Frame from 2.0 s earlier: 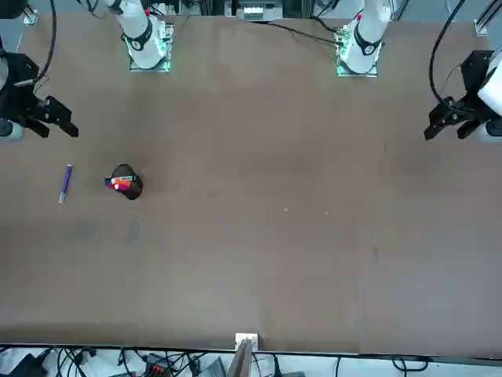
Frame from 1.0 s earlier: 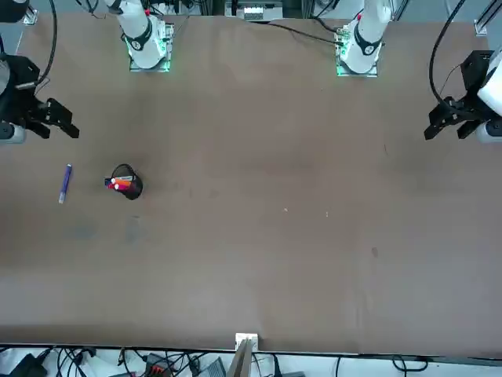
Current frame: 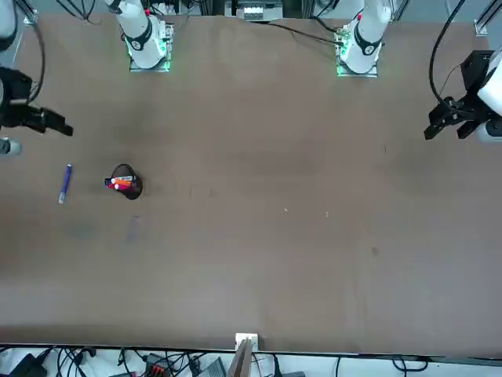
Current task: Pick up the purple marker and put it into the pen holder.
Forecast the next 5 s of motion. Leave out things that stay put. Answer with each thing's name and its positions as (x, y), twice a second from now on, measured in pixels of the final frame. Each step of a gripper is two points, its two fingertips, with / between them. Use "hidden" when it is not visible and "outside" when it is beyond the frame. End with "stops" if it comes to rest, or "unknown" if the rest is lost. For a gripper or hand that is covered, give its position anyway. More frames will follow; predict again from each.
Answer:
purple marker: (65, 184) (65, 184) (65, 184) (65, 184) (65, 184) (65, 184) (65, 184) (65, 184) (66, 184) (62, 182) (55, 179)
left gripper: (71, 134)/(44, 132) (59, 172)/(49, 171) (63, 196)/(56, 195) (67, 201)/(62, 196) (69, 200)/(64, 193) (71, 199)/(65, 192) (71, 199)/(66, 192) (72, 199)/(66, 192) (69, 199)/(64, 193) (62, 198)/(57, 193) (54, 196)/(49, 191)

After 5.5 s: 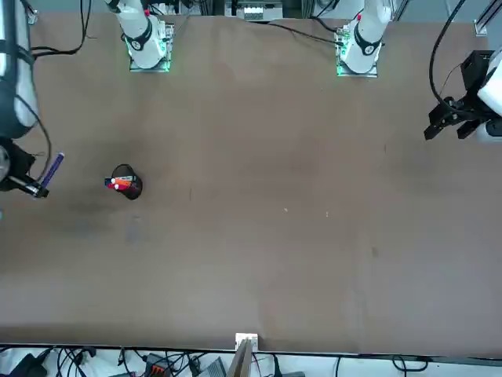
purple marker: (49, 176) (57, 170) (58, 165) hidden hidden hidden hidden hidden hidden hidden (123, 175)
left gripper: (46, 195)/(41, 189) (52, 181)/(46, 175) (57, 165)/(53, 160) (76, 158)/(73, 153) (98, 160)/(97, 155) (106, 164)/(106, 159) (115, 168)/(116, 163) (118, 173)/(120, 168) (117, 177)/(123, 167) (113, 182)/(122, 168) (103, 193)/(111, 175)

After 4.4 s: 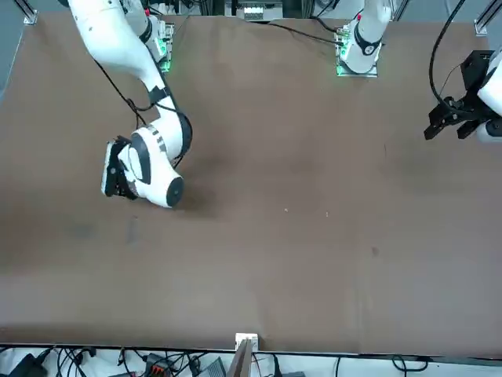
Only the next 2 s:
left gripper: (115, 179)/(125, 166) (105, 191)/(114, 173) (93, 196)/(101, 181) (87, 189)/(93, 179) (84, 176)/(84, 170)

